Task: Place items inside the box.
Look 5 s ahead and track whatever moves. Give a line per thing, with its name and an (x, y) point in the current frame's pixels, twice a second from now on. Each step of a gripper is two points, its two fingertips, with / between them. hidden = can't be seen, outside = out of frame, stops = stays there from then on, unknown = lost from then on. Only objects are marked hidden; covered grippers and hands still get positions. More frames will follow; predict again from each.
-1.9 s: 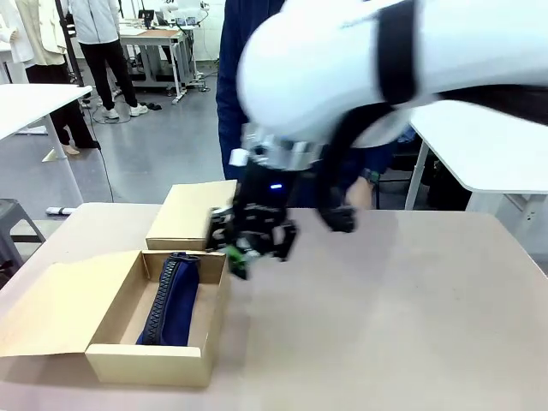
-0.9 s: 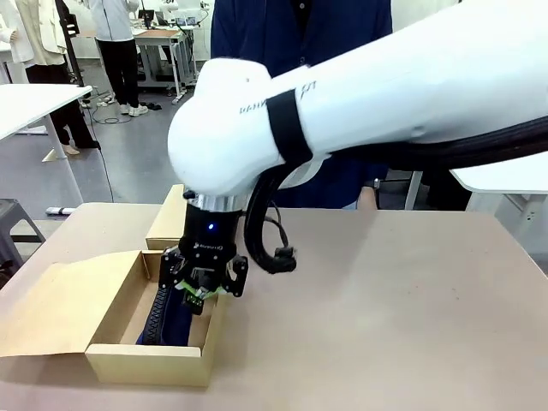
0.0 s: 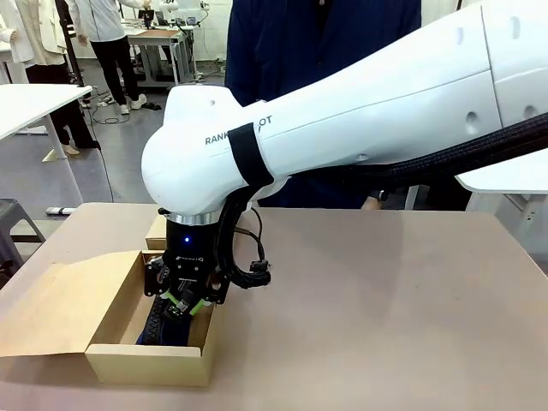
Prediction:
black stapler: (176, 314) (173, 322) (168, 320) (190, 321) (197, 321) stops
robot's left gripper: outside outside outside outside outside outside outside outside outside outside (34, 135)/(62, 163)
robot's right gripper: (212, 312)/(162, 305) (213, 314)/(164, 310) (214, 311)/(162, 306) (229, 283)/(180, 274) (258, 274)/(208, 258) (385, 277)/(354, 240) (510, 264)/(520, 216) (546, 263)/outside stops

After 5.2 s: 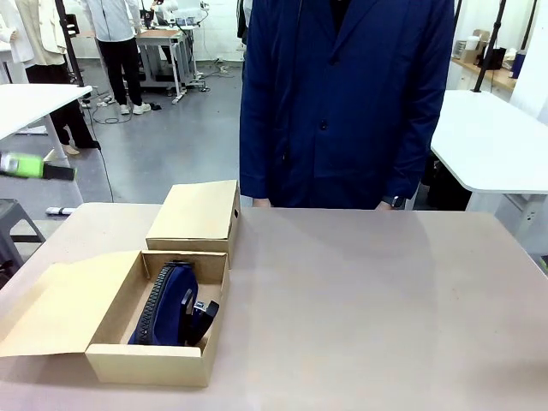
robot's left gripper: (42, 167)/(73, 174) (3, 265)/(21, 224) (4, 271)/(13, 230) (0, 296)/(18, 259) outside/(15, 283) (12, 326)/(32, 293) (18, 329)/(39, 296) (9, 327)/(34, 292) (6, 324)/(38, 288) outside/(34, 302) outside/(32, 305)

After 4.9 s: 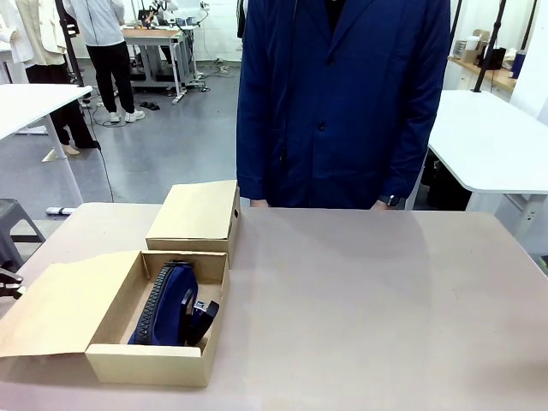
cardboard box with hinged lid: (122, 315) (122, 315) (119, 313) (117, 307) (116, 293) (139, 294) (158, 302) (158, 310) stops
robot's left gripper: outside/(32, 306) (18, 327)/(48, 295) (32, 328)/(61, 295) (7, 312)/(39, 275) (27, 284)/(58, 247) (67, 253)/(94, 219) (142, 263)/(165, 235) (176, 285)/(191, 256) (183, 292)/(195, 256) (170, 284)/(183, 249) (75, 253)/(102, 242)

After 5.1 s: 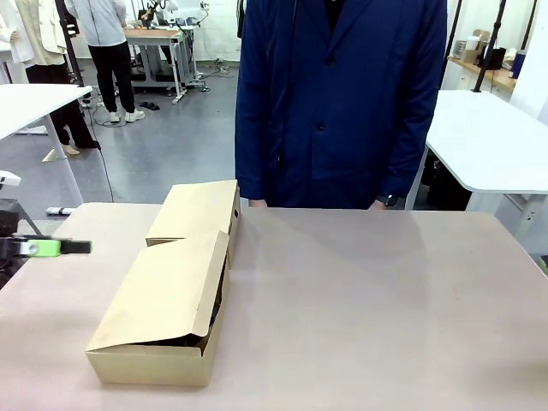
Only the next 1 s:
robot's left gripper: (58, 256)/(89, 252) (36, 242)/(65, 266) (38, 248)/(68, 271)

